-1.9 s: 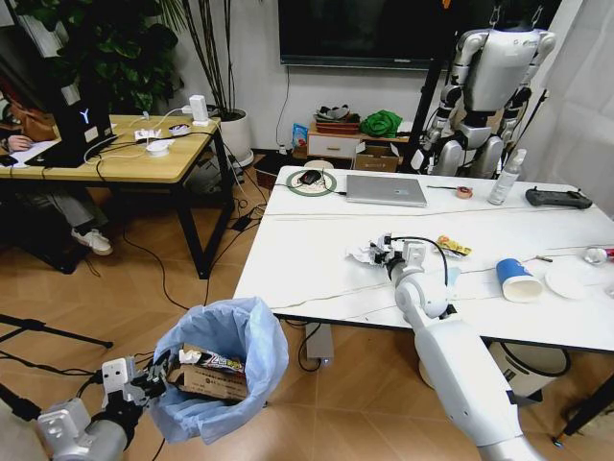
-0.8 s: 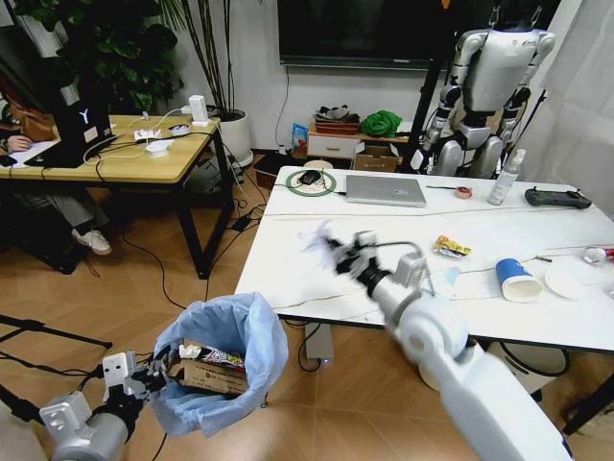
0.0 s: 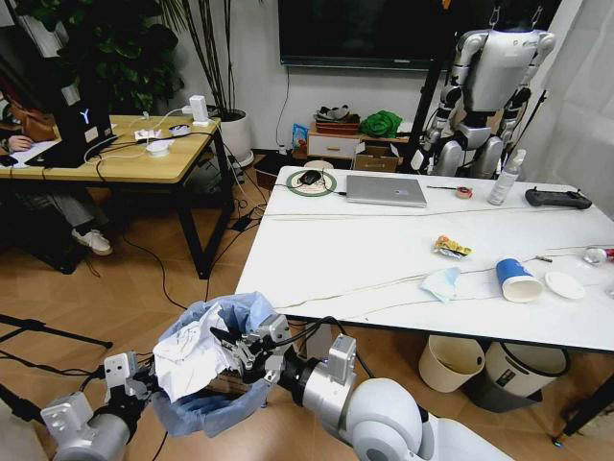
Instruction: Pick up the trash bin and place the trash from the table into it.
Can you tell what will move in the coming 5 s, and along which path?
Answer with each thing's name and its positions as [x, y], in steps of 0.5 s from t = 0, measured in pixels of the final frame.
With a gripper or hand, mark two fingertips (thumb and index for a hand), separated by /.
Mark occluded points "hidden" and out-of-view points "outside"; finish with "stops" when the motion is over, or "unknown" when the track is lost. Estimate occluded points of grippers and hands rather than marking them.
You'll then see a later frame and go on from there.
trash bin with blue liner: [219, 364] [222, 364] [226, 363] [228, 363] [228, 363] [226, 362] [225, 362] [225, 364] [229, 367] [240, 371] [246, 372]
crumpled white paper: [195, 352] [206, 354] [217, 356] [225, 357] [225, 357] [223, 356] [223, 357] [223, 358] [227, 362] [238, 366] [243, 366]
light blue face mask: [441, 283] [441, 283] [441, 283] [441, 283] [441, 283] [437, 282] [431, 280] [384, 270] [284, 289] [236, 343] [239, 352]
robot's left gripper: [168, 350]/[168, 349] [172, 354]/[172, 354] [173, 353]/[173, 353] [176, 348]/[176, 348] [175, 347]/[175, 347] [173, 347]/[173, 347] [172, 348]/[172, 348] [172, 349]/[172, 349] [177, 351]/[177, 351] [193, 354]/[193, 354] [193, 351]/[194, 351]
robot's right gripper: [216, 331]/[216, 331] [236, 319]/[223, 329] [320, 250]/[290, 260] [452, 246]/[415, 244] [460, 273]/[426, 267] [448, 274]/[431, 271] [439, 271]/[438, 271] [403, 234]/[403, 234] [263, 292]/[262, 292] [233, 336]/[232, 337] [257, 334]/[243, 345]

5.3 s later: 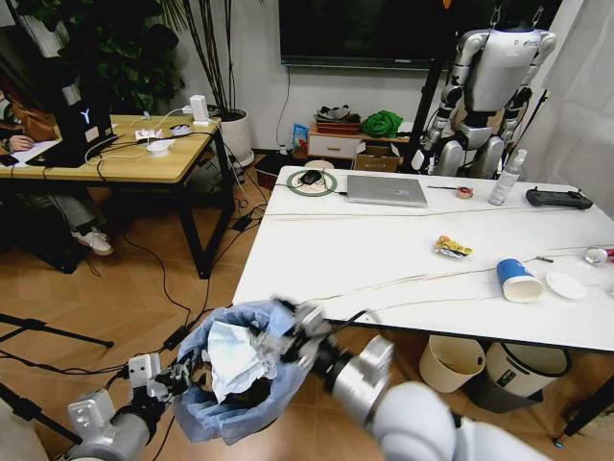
trash bin with blue liner: [243, 372] [237, 364] [249, 371] [258, 375] [267, 379] [274, 383] [277, 386] [280, 389] [282, 392] stops
crumpled white paper: [241, 366] [237, 357] [249, 363] [257, 367] [265, 371] [272, 375] [276, 380] [279, 384] [281, 386] stops
light blue face mask: [236, 352] [231, 346] [246, 350] [253, 353] [261, 357] [267, 361] [271, 365] [275, 368] stops
blue paper cup: [518, 280] [518, 280] [516, 279] [510, 280] [505, 280] [497, 280] [483, 280] [469, 280] [453, 280] [438, 280] [425, 280]
yellow snack wrapper: [452, 247] [452, 247] [450, 247] [445, 247] [440, 248] [433, 248] [421, 248] [408, 248] [394, 248] [380, 248] [369, 248]
clear plastic tray: [612, 315] [612, 315] [612, 315] [612, 315] [612, 314] [612, 314] [611, 314] [605, 314] [591, 314] [576, 314] [564, 314]
human hand on the left: [30, 140]/[34, 146] [30, 140]/[34, 146] [27, 141]/[31, 147] [23, 141]/[27, 147] [20, 141]/[24, 147] [16, 141]/[19, 147] [8, 142]/[11, 147] [2, 142]/[5, 147] outside outside outside
robot's left gripper: [190, 354]/[190, 354] [187, 346]/[187, 346] [203, 343]/[203, 343] [213, 358]/[213, 358] [218, 357]/[218, 357] [223, 357]/[224, 357] [225, 357]/[225, 357] [230, 362]/[230, 362] [234, 364]/[234, 364] [234, 363]/[234, 363] [234, 368]/[234, 368]
robot's right gripper: [278, 294]/[251, 312] [407, 265]/[372, 270] [493, 315]/[450, 314] [484, 309]/[443, 305] [480, 314]/[439, 308] [483, 319]/[442, 313] [487, 319]/[445, 313] [487, 319]/[445, 313] [489, 318]/[448, 312] [487, 319]/[446, 313] [486, 306]/[443, 303]

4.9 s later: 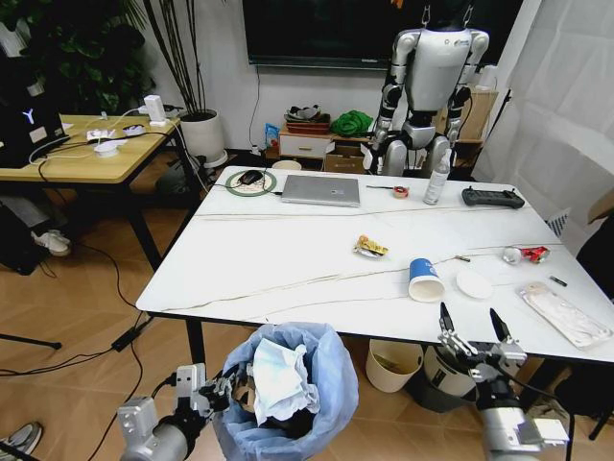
trash bin with blue liner: [285, 396] [267, 392] [262, 393] [262, 393] [261, 391] [262, 392] [263, 390] [264, 391] [265, 392] stops
crumpled white paper: [285, 389] [267, 388] [262, 389] [262, 389] [261, 387] [262, 388] [263, 386] [264, 387] stops
light blue face mask: [280, 373] [263, 372] [257, 372] [257, 373] [256, 371] [257, 371] [258, 370] [259, 371] [260, 372] [262, 373] [264, 374]
blue paper cup: [425, 280] [425, 280] [425, 280] [425, 280] [425, 280] [425, 280] [423, 275] [425, 269] [380, 248] [334, 285] [290, 337]
robot's left gripper: [235, 368]/[235, 368] [216, 370]/[216, 370] [208, 372]/[209, 371] [209, 372]/[209, 372] [209, 371]/[209, 370] [210, 371]/[210, 371] [210, 370]/[211, 370] [212, 370]/[212, 370] [213, 370]/[213, 370] [216, 371]/[216, 371] [218, 368]/[218, 368]
robot's right gripper: [488, 311]/[446, 307] [455, 290]/[417, 284] [440, 297]/[405, 289] [434, 293]/[401, 287] [427, 288]/[396, 282] [418, 285]/[405, 283] [415, 287]/[415, 287] [419, 282]/[419, 282] [388, 267]/[387, 267] [314, 330]/[314, 330] [285, 377]/[285, 377]

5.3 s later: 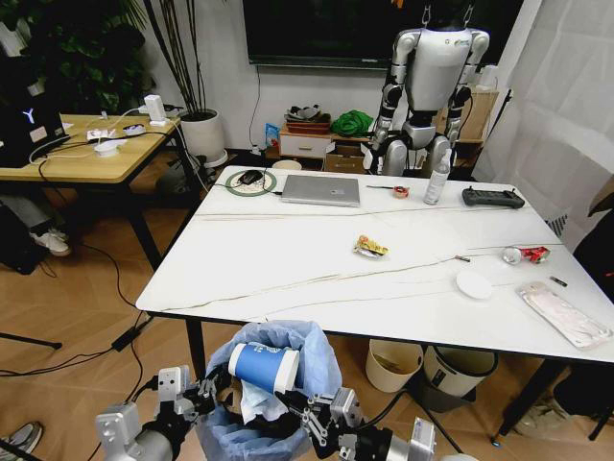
blue paper cup: [264, 368] [269, 373] [274, 379] stops
yellow snack wrapper: [369, 248] [369, 248] [369, 248] [369, 248] [369, 248] [369, 248] [368, 247] [365, 244] [358, 238] [335, 245] [268, 305]
robot's right gripper: [281, 395]/[281, 395] [291, 383]/[284, 393] [316, 335]/[290, 363] [366, 266]/[331, 278] [384, 241]/[353, 246] [386, 244]/[358, 248] [386, 246]/[361, 250] [377, 250]/[367, 252] [372, 255]/[372, 255] [346, 249]/[346, 249] [282, 334]/[282, 334]

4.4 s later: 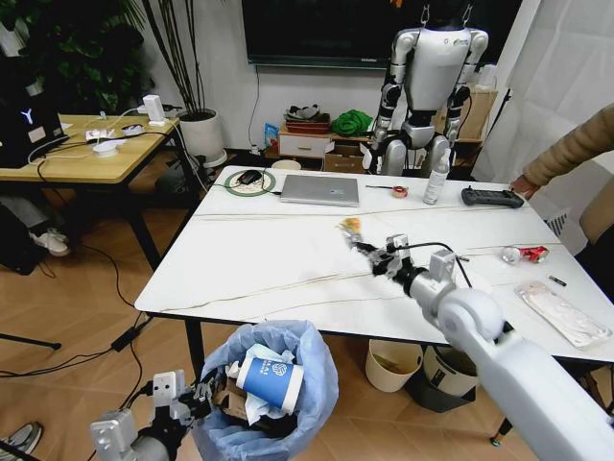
trash bin with blue liner: [266, 393] [267, 392] [268, 390] [267, 388] [264, 387] [269, 387] [277, 389] [285, 392] stops
crumpled white paper: [266, 388] [267, 386] [267, 385] [267, 384] [264, 382] [269, 380] [277, 383] [285, 385] stops
light blue face mask: [268, 376] [270, 375] [270, 373] [269, 372] [266, 371] [271, 370] [279, 372] [287, 375] stops
blue paper cup: [271, 382] [272, 380] [272, 379] [272, 378] [270, 376] [273, 376] [282, 379] [290, 382] stops
yellow snack wrapper: [351, 231] [269, 302] [267, 320] [266, 334] [268, 343] [272, 342] [280, 345] [289, 347] stops
clear plastic tray: [564, 314] [564, 314] [564, 314] [564, 314] [564, 314] [564, 314] [551, 314] [539, 315] [488, 315] [446, 315] [450, 314]
human hand on the right: [528, 199]/[510, 188] [528, 200]/[511, 188] [528, 200]/[512, 188] [529, 200]/[512, 188] [529, 200]/[511, 188] [530, 201]/[512, 188] [522, 201]/[505, 189] [514, 201]/[497, 189] [481, 200]/[466, 189] [454, 200]/[440, 189] [457, 200]/[444, 189]
robot's left gripper: [213, 372]/[214, 372] [215, 369]/[215, 369] [216, 368]/[216, 368] [214, 365]/[214, 365] [212, 364]/[212, 364] [217, 362]/[217, 362] [225, 360]/[225, 360] [237, 366]/[238, 366] [239, 364]/[240, 364] [240, 362]/[240, 362] [236, 365]/[236, 365]
robot's right gripper: [360, 246]/[359, 246] [286, 316]/[286, 316] [274, 345]/[274, 346] [286, 338]/[279, 345] [297, 316]/[283, 329] [450, 240]/[413, 244] [502, 299]/[460, 294] [505, 312]/[464, 306] [499, 311]/[459, 305] [492, 308]/[452, 304] [470, 308]/[429, 303]

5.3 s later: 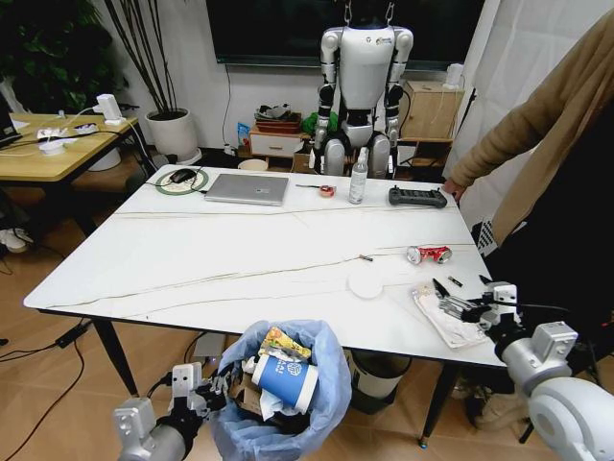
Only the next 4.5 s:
clear plastic tray: [449, 314] [447, 314] [446, 314] [447, 314] [447, 313] [449, 312] [444, 305] [431, 289] [402, 276] [320, 288]
robot's right gripper: [478, 279]/[437, 283] [468, 306]/[429, 321] [469, 319]/[432, 333] [473, 319]/[436, 334] [478, 317]/[441, 331] [470, 322]/[450, 330] [457, 331]/[457, 331] [449, 309]/[449, 309] [428, 296]/[427, 296] [350, 302]/[350, 302]

